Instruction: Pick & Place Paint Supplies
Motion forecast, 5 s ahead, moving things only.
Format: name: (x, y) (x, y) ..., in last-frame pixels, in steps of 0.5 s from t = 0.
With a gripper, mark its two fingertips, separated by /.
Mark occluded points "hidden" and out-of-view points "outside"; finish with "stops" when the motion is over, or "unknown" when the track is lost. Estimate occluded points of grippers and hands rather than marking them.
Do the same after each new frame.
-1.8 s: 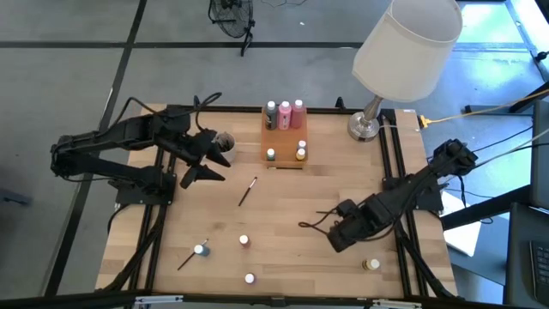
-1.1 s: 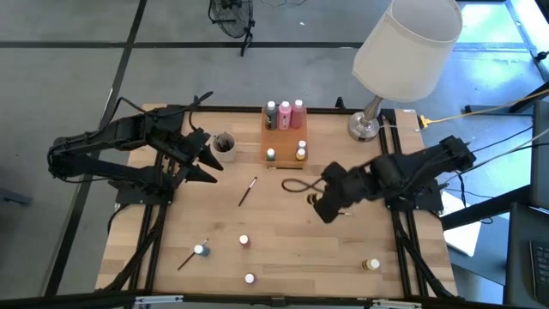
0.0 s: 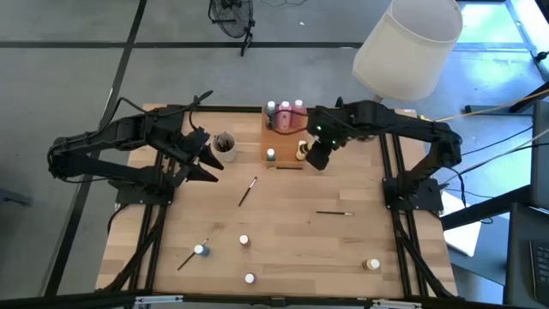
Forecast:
small gold paint bottle: (305, 149) (298, 132) (296, 125) (298, 124) (298, 130) hidden hidden hidden hidden (301, 138) hidden
robot's left gripper: (223, 169)/(218, 180) (226, 159)/(221, 171) stops
robot's right gripper: (314, 150)/(318, 144) (306, 132)/(309, 126) (305, 132)/(308, 127) (304, 130)/(308, 125) (304, 137)/(307, 132) (303, 138)/(307, 134) (301, 139)/(306, 133) (300, 139)/(304, 133) (303, 141)/(307, 134) (297, 132)/(302, 125) (288, 156)/(289, 150)

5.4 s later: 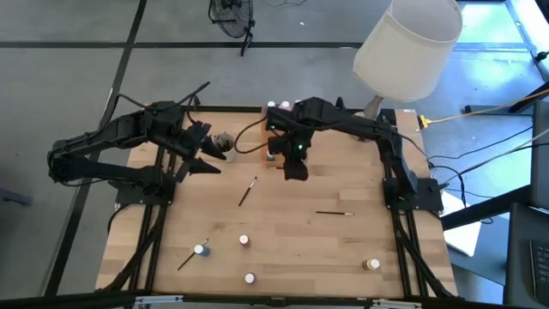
robot's left gripper: (226, 159)/(221, 171) (223, 166)/(221, 176) (217, 181)/(214, 193) (207, 196)/(202, 208) (202, 204)/(196, 217) (199, 208)/(193, 221) (195, 211)/(190, 225) (199, 203)/(196, 216) (202, 198)/(199, 212) stops
robot's right gripper: (287, 180)/(286, 173) (290, 202)/(289, 194) (271, 209)/(274, 201) (290, 213)/(296, 205) (274, 221)/(282, 216) (268, 202)/(277, 201) (271, 194)/(278, 189) (277, 190)/(278, 181) (281, 189)/(282, 180) (276, 182)/(278, 174) (277, 174)/(279, 166)

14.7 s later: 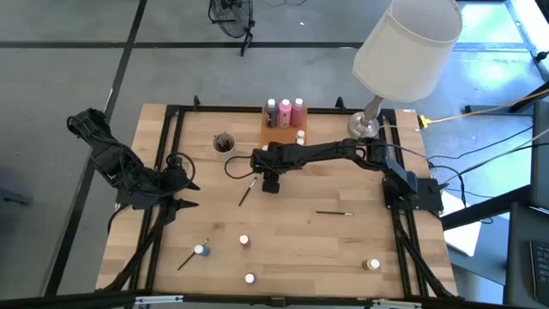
robot's left gripper: (200, 190)/(198, 205) (199, 191)/(198, 205) (199, 191)/(198, 205) (199, 191)/(198, 205) (199, 191)/(198, 206) (198, 192)/(197, 207) (197, 191)/(196, 206) (198, 196)/(194, 211) (198, 201)/(193, 216) (198, 205)/(193, 220) (198, 206)/(193, 220)
robot's right gripper: (269, 178)/(270, 171) (269, 177)/(271, 170) (271, 173)/(272, 166) (271, 171)/(272, 164) (269, 168)/(270, 160) (273, 163)/(275, 156) (278, 188)/(282, 182) (285, 234)/(290, 227) (256, 233)/(262, 227) (253, 226)/(260, 219) (245, 226)/(251, 220)

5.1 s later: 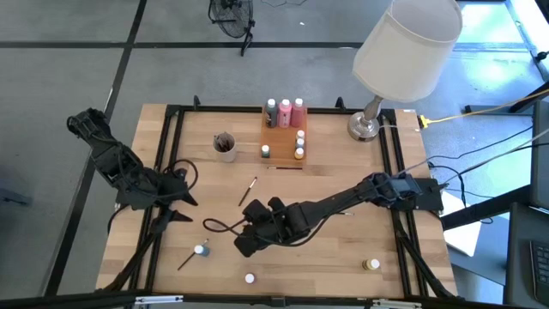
robot's left gripper: (197, 206)/(193, 221) (196, 206)/(191, 220) (196, 204)/(192, 219) (207, 192)/(206, 206) (224, 186)/(225, 199) (247, 197)/(249, 210) (249, 193)/(250, 206) (253, 187)/(253, 202) stops
robot's right gripper: (244, 226)/(250, 219) (270, 230)/(277, 225) (301, 238)/(305, 231) (321, 213)/(323, 205) (372, 204)/(375, 196) (366, 217)/(367, 210) (359, 219)/(357, 212) (355, 219)/(353, 212) stops

